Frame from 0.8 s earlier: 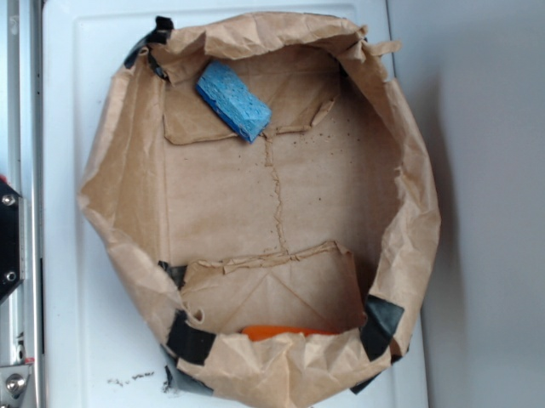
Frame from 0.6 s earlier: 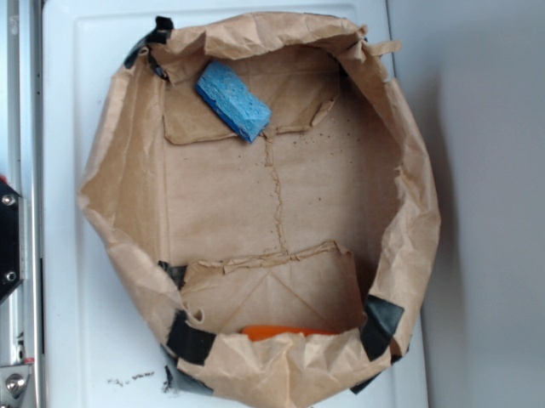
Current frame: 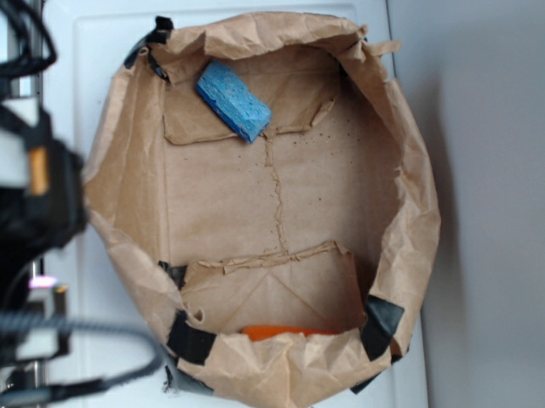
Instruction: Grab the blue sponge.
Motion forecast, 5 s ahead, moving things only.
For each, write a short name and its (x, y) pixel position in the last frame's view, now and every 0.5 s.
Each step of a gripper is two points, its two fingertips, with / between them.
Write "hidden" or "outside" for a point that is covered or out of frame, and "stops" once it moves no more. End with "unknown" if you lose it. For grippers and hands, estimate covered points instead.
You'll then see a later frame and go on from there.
black robot gripper: (13, 229)/(68, 217) (89, 180)/(149, 167) (132, 164)/(192, 151) (150, 151)/(209, 138) (152, 123)/(209, 109) (178, 118)/(233, 103) (197, 122)/(249, 108) (203, 139)/(255, 128) (212, 139)/(263, 129) (218, 120)/(261, 106) (224, 110)/(256, 92)

